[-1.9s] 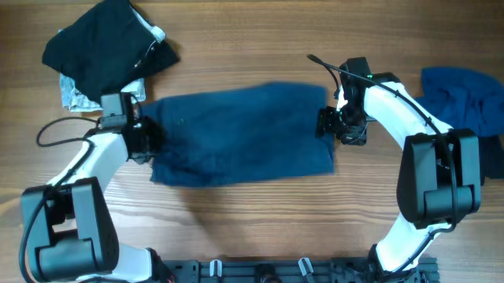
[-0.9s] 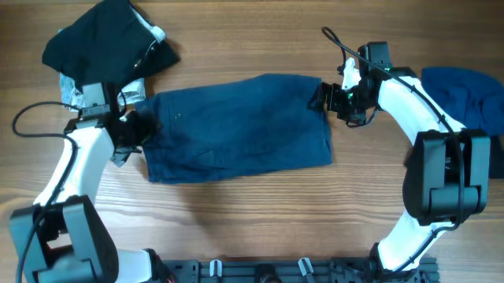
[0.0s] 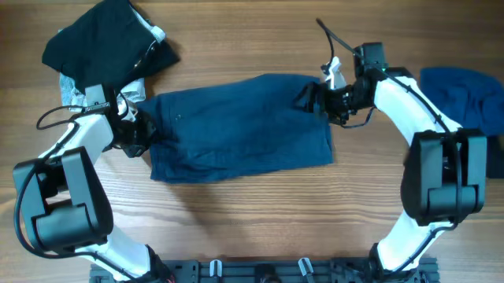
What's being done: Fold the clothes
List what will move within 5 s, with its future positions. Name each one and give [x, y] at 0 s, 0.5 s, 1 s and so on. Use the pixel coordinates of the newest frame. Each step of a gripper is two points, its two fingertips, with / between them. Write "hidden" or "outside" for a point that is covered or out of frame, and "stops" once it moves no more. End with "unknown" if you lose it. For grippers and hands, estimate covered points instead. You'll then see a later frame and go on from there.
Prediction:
dark blue shorts: [241, 130] [222, 133] [226, 139] [244, 141] [275, 137] [239, 136] [236, 141] [250, 142] [265, 137] [267, 138] [270, 136]
robot's left gripper: [159, 135]/[159, 135] [139, 127]/[139, 127] [143, 128]/[143, 128] [193, 122]/[194, 122] [249, 111]/[250, 111] [185, 112]/[185, 112] [158, 109]/[158, 109] [217, 102]/[217, 102] [240, 88]/[240, 88] [268, 101]/[269, 101] [274, 118]/[295, 117]
robot's right gripper: [290, 106]/[312, 115] [286, 123]/[291, 124] [292, 130]/[293, 130] [292, 132]/[293, 132] [313, 124]/[315, 125] [314, 126]/[316, 127] [314, 125]/[315, 125] [313, 125]/[316, 126] [304, 127]/[307, 128] [307, 128]/[310, 129] [311, 123]/[337, 135]

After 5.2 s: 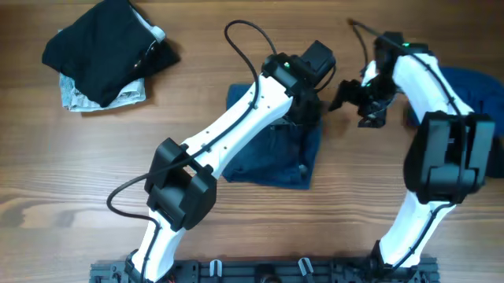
dark blue shorts: [272, 136] [272, 136] [272, 136] [273, 137] [277, 138] [281, 140] stops
robot's left gripper: [286, 122]/[309, 121] [193, 89]/[236, 77] [148, 88]/[189, 68] [148, 87]/[189, 67] [148, 87]/[189, 67] [147, 87]/[188, 67] [129, 85]/[169, 63] [127, 87]/[167, 64] stops
robot's right gripper: [332, 110]/[358, 125] [308, 110]/[327, 120] [286, 129]/[309, 141] [280, 146]/[306, 162] [310, 160]/[312, 161] [315, 124]/[344, 135] [268, 147]/[268, 147] [257, 178]/[257, 178] [282, 153]/[282, 153] [290, 181]/[290, 181] [257, 105]/[257, 105]

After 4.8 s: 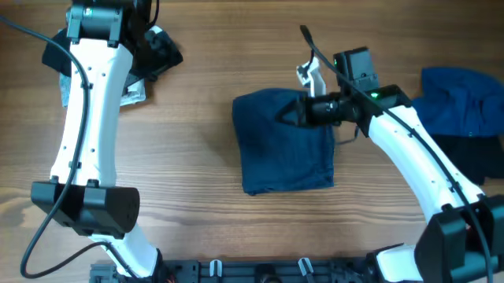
robot's left gripper: [127, 86]/[167, 64] [125, 83]/[165, 61] [125, 84]/[165, 61] [125, 85]/[165, 63] [125, 86]/[165, 64] [125, 87]/[165, 64] [125, 87]/[165, 65] [125, 87]/[165, 65] [125, 88]/[165, 65] [133, 91]/[174, 71] [148, 94]/[187, 74]
robot's right gripper: [276, 117]/[276, 117] [246, 126]/[246, 126] [242, 81]/[245, 82] [247, 99]/[248, 100] [257, 114]/[259, 115] [247, 158]/[247, 158] [254, 173]/[257, 174] [263, 149]/[269, 152] [301, 106]/[305, 109] [304, 112]/[307, 115] [298, 171]/[300, 173]

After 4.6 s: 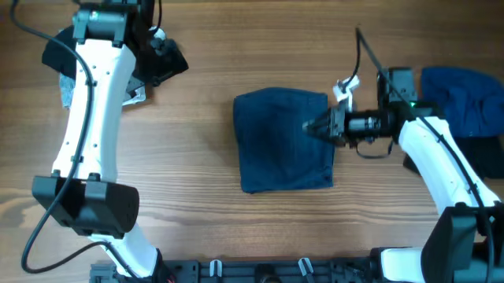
dark blue shorts: [284, 140] [284, 140] [284, 140] [284, 140] [287, 138] [270, 89] [220, 46] [157, 35] [93, 32] [29, 28] [37, 22]
robot's left gripper: [136, 92]/[176, 71] [151, 93]/[190, 75] [193, 102]/[229, 90] [230, 152]/[257, 142] [251, 152]/[275, 145] [249, 112]/[250, 112] [195, 47]/[195, 47] [188, 0]/[188, 0] outside outside outside
robot's right gripper: [303, 129]/[306, 132] [298, 173]/[299, 174] [311, 122]/[333, 132] [312, 123]/[336, 133] [312, 123]/[336, 133] [312, 124]/[336, 134] [312, 129]/[336, 141] [312, 130]/[335, 145] stops

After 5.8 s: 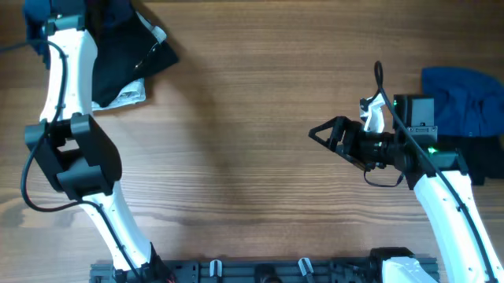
dark blue shorts: [79, 12] [105, 19] [120, 26] [120, 28] [120, 30] [122, 30] [122, 29] [117, 32] [111, 36] [106, 40] [107, 41]
robot's left gripper: outside [137, 4]/outside outside outside [68, 81]/[68, 81] [110, 54]/[127, 20] [101, 58]/[111, 24] [111, 46]/[114, 35] [74, 71]/[74, 71] [43, 95]/[59, 65] [51, 32]/[78, 7]
robot's right gripper: [312, 134]/[335, 149] [312, 134]/[335, 149] [312, 132]/[335, 146] [309, 133]/[331, 147] [309, 134]/[331, 147] [308, 133]/[329, 145] [306, 133]/[325, 146] [306, 133]/[325, 146] [306, 132]/[325, 144] stops

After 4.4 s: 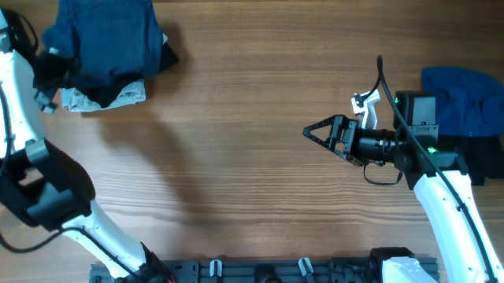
robot's left gripper: [55, 103]/[72, 73] [42, 17]/outside [12, 18]/outside [101, 43]/[134, 32] [42, 39]/[85, 22] [76, 80]/[110, 61] [96, 59]/[127, 43] [47, 36]/[83, 18] outside/[28, 10] [74, 91]/[132, 84] [92, 87]/[144, 80]
robot's right gripper: [306, 132]/[325, 144] [306, 129]/[325, 141] [307, 130]/[326, 142] [307, 129]/[327, 141] [307, 129]/[327, 141] [307, 129]/[327, 141] [307, 130]/[327, 141] [307, 130]/[327, 141] [308, 128]/[328, 140] [341, 110]/[369, 120] [375, 143]/[414, 159]

